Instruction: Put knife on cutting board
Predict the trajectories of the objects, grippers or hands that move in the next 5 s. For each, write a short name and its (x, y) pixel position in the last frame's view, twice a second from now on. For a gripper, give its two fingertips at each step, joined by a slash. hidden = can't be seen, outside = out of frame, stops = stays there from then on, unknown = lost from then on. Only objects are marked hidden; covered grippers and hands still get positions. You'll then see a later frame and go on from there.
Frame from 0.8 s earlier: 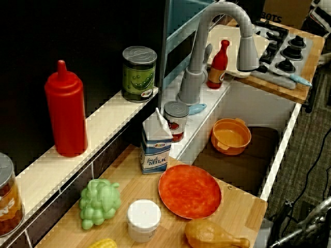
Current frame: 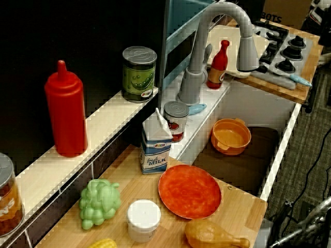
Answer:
black robot gripper: outside outside outside (307, 73)/(312, 60) (309, 75)/(315, 61) (311, 77)/(317, 64) (308, 80)/(314, 67) (305, 83)/(311, 71) (303, 86)/(309, 74) (301, 86)/(307, 76) (301, 85)/(304, 79)

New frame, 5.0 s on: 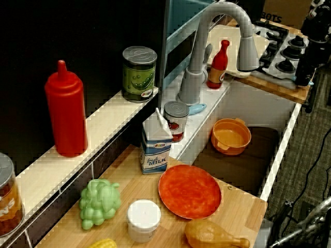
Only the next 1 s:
toy knife with light blue handle: (287, 76) (290, 59) (294, 42)
black robot gripper: (301, 85)/(304, 79) (305, 68)/(308, 62) (308, 50)/(311, 44)

